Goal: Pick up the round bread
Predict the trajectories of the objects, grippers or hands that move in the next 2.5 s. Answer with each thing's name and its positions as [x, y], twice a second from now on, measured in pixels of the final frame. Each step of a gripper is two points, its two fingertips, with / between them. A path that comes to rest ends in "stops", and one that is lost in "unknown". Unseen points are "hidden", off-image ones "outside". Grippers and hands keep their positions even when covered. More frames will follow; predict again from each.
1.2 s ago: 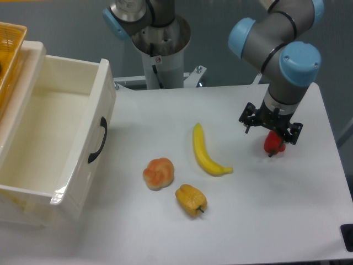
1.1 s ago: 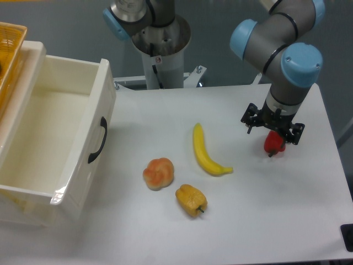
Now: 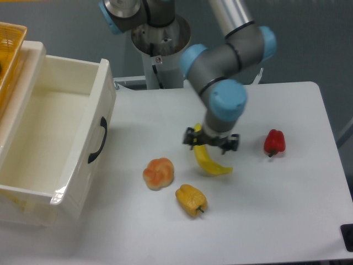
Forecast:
round bread roll: [159, 173] [159, 173] [159, 174] [175, 170] [195, 166] [215, 161]
gripper: [221, 150]/[192, 147] [185, 161]/[157, 154] [177, 169]/[154, 163] [166, 170]/[163, 170] [177, 169]/[177, 169] [216, 156]/[216, 156]

